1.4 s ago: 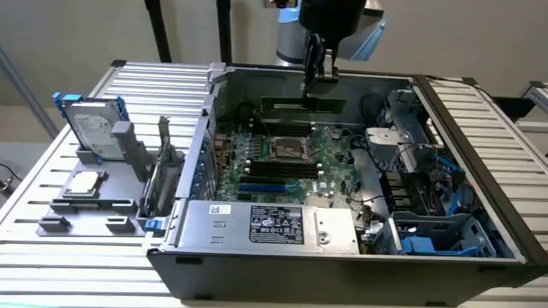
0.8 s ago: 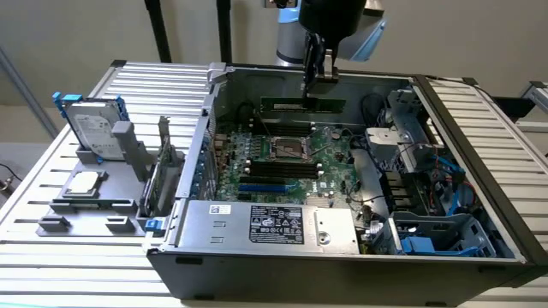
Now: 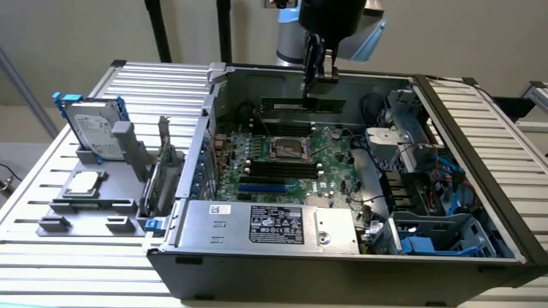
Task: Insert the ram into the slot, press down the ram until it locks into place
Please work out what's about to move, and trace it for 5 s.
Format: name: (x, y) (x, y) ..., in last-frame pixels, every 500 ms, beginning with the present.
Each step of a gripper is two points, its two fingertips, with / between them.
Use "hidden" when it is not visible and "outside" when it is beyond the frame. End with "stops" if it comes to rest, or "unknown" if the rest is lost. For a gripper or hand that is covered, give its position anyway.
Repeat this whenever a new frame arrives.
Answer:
green RAM stick: (303, 105) (301, 109) (299, 113) (297, 116) (295, 120) (292, 124) (291, 127) (290, 132) (290, 135) (289, 139) (289, 144)
black robot gripper: (304, 104)/(305, 100) (302, 107)/(303, 104) (300, 111)/(301, 107) (298, 115)/(299, 111) (296, 118)/(297, 115) (294, 122)/(295, 119) (292, 127)/(293, 123) (292, 131)/(293, 127) (291, 135)/(292, 131) (291, 139)/(292, 135) (291, 143)/(291, 139)

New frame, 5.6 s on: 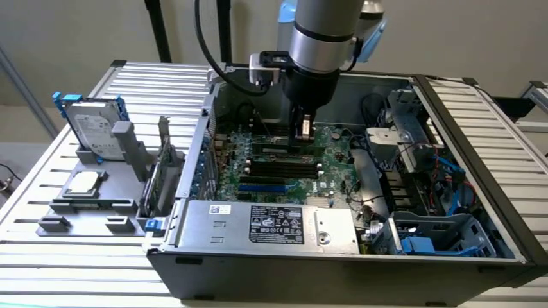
green RAM stick: (289, 149) (288, 153) (287, 157) (286, 160) (286, 162) stops
black robot gripper: (290, 148)/(291, 145) (290, 152)/(291, 149) (289, 156)/(290, 153) (289, 159)/(289, 156) (288, 161)/(289, 158) stops

